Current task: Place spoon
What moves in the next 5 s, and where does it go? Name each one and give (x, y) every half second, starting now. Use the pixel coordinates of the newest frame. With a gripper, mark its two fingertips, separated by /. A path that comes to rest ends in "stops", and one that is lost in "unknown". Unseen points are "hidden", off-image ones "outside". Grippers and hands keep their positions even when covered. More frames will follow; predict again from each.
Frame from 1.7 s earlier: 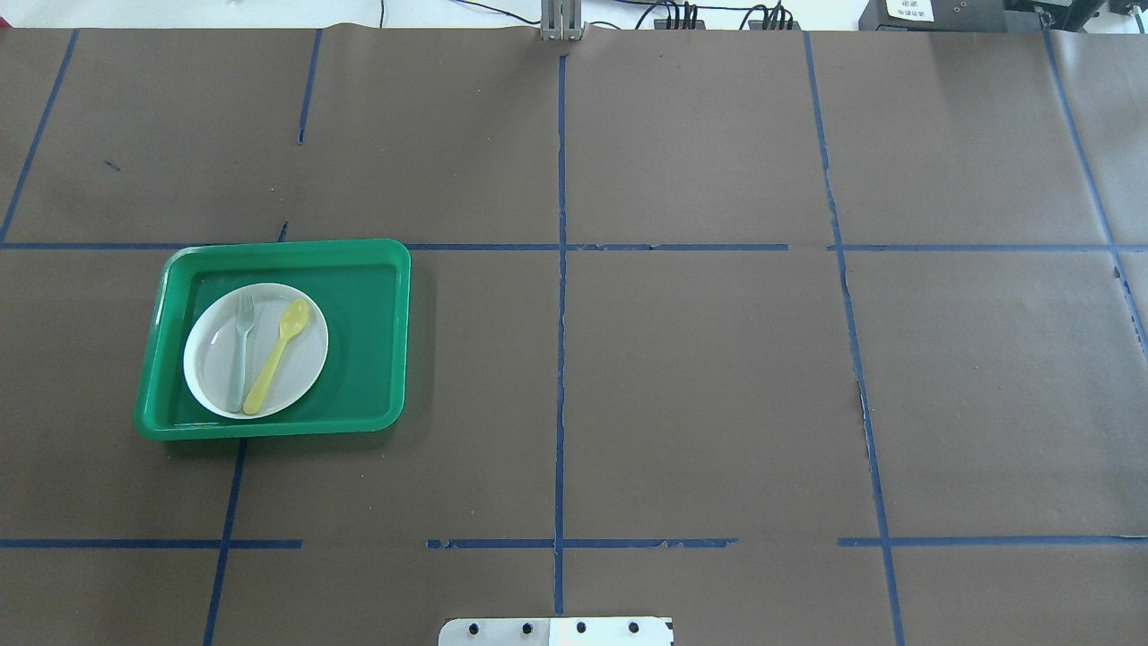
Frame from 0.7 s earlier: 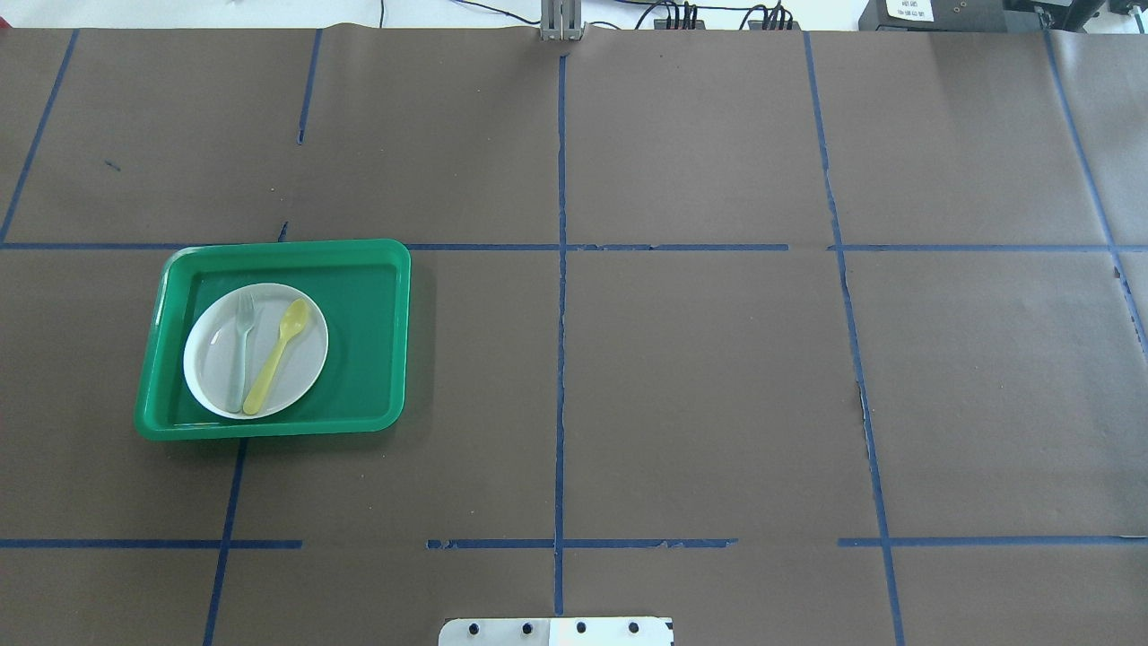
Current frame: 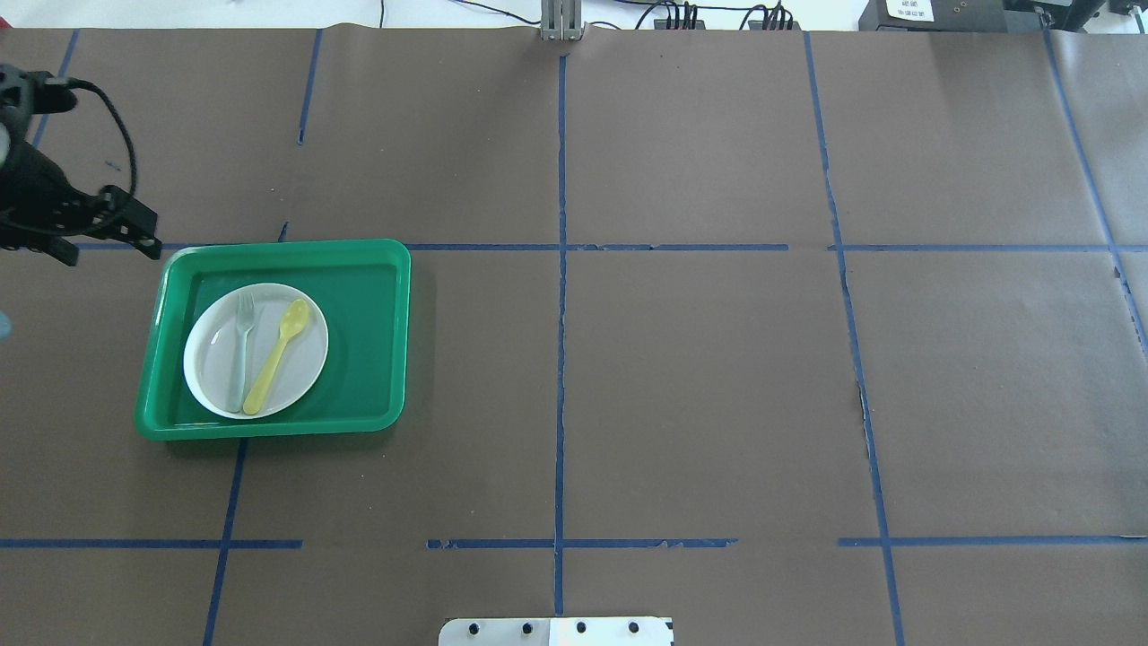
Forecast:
yellow plastic spoon: (278, 353) (278, 353) (278, 353) (279, 353) (280, 353) (281, 353) (276, 349) (268, 342) (267, 331) (325, 323) (342, 333)
robot's left gripper: (72, 256)/(150, 251) (190, 308)/(263, 303) (241, 340)/(302, 336) (256, 350)/(307, 349) (265, 351)/(306, 351) (275, 353)/(295, 353) (278, 351)/(289, 351) (268, 342)/(279, 342) (265, 331)/(276, 332) (321, 323)/(332, 323) (343, 333)/(354, 333)

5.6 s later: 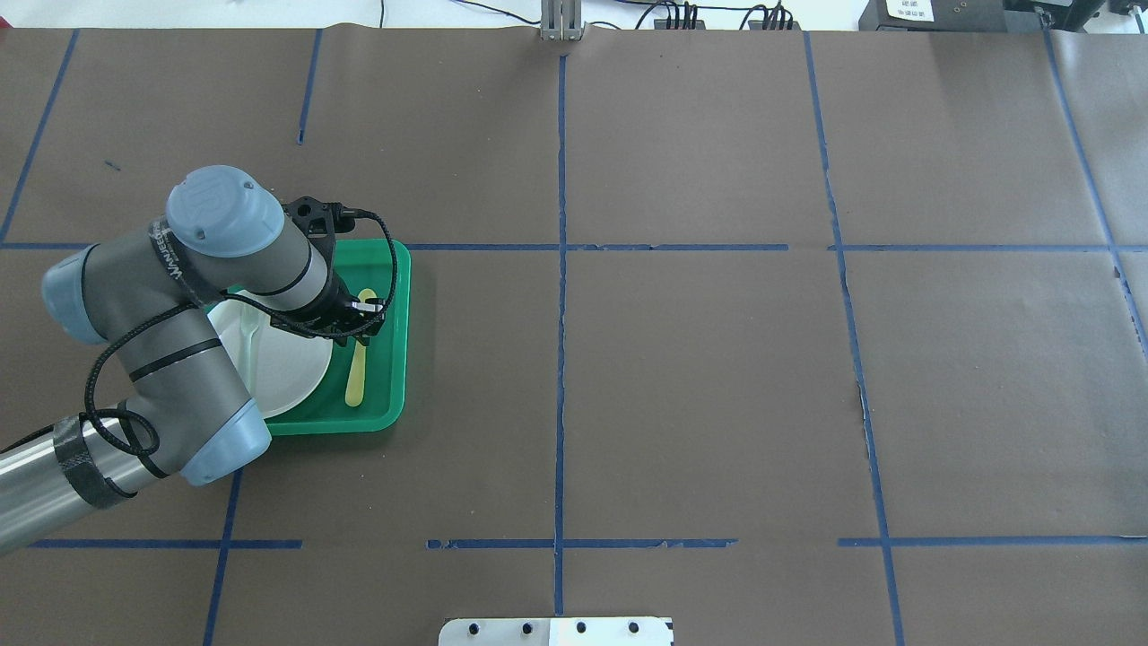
robot's left gripper: (346, 340)/(365, 340) (334, 335)/(379, 334) (287, 280)/(358, 279) (143, 161)/(218, 179) outside outside outside outside outside outside outside

